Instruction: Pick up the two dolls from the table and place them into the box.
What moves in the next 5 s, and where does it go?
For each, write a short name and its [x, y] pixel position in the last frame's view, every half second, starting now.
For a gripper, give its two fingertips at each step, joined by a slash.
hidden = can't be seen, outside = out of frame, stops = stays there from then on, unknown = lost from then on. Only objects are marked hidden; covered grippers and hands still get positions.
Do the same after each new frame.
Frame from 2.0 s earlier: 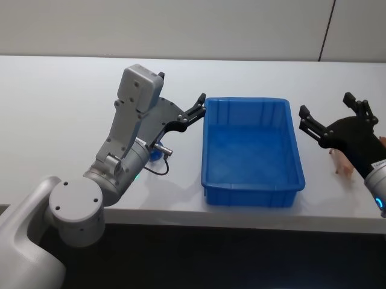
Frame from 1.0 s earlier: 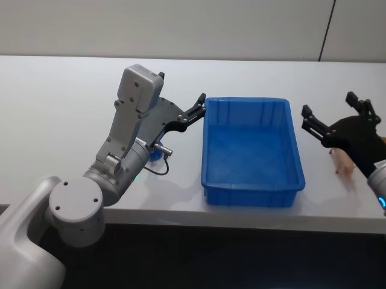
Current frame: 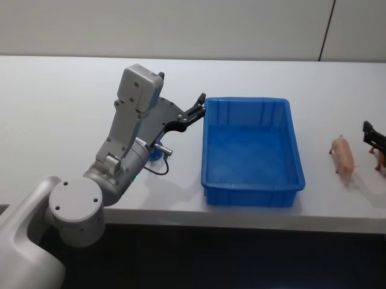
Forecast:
brown toy lion: [384, 154] [384, 154] [384, 151] [384, 146] [384, 141] [367, 122] [339, 94] [283, 127] [239, 168] [233, 175] [233, 175]
robot's right gripper: [367, 128]/outside [380, 142]/outside [378, 157]/outside [379, 161]/outside [382, 154]/outside [371, 127]/outside [337, 99]/[353, 92] [280, 102]/[293, 91] [248, 118]/[271, 97] [262, 113]/[293, 91] [300, 126]/[334, 109]

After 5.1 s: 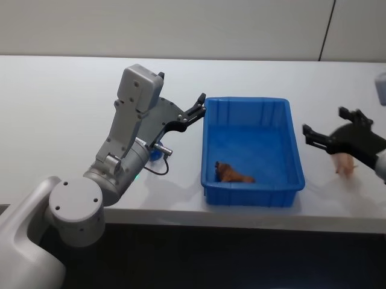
pink toy pig: [343, 157] [343, 157] [343, 157] [343, 157] [339, 143] [335, 125] [303, 103] [260, 141] stops
robot's right gripper: [306, 131]/[340, 114] [322, 151]/[356, 137] [330, 167]/[364, 154] [332, 171]/[357, 162] [337, 164]/[350, 159] [329, 138]/[342, 132] [299, 117]/[311, 110] [258, 118]/[276, 103] [255, 112]/[284, 89] [290, 114]/[320, 94] [307, 119]/[338, 99]

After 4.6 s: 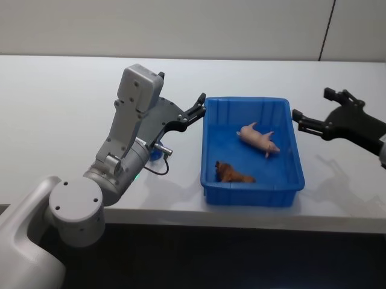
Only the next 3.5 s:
round blue toy: [153, 149] [153, 149] [153, 149] [153, 149] [153, 149] [154, 144] [156, 135] [185, 95]
robot's left gripper: [158, 77]/[197, 97] [148, 81]/[186, 100] [133, 102]/[169, 120] [136, 122]/[167, 138] [139, 133]/[168, 148] [143, 139]/[162, 149] [149, 126]/[163, 134] [177, 86]/[189, 94]
robot's right gripper: [295, 116]/[325, 96] [309, 119]/[339, 99] [313, 120]/[344, 101] stops

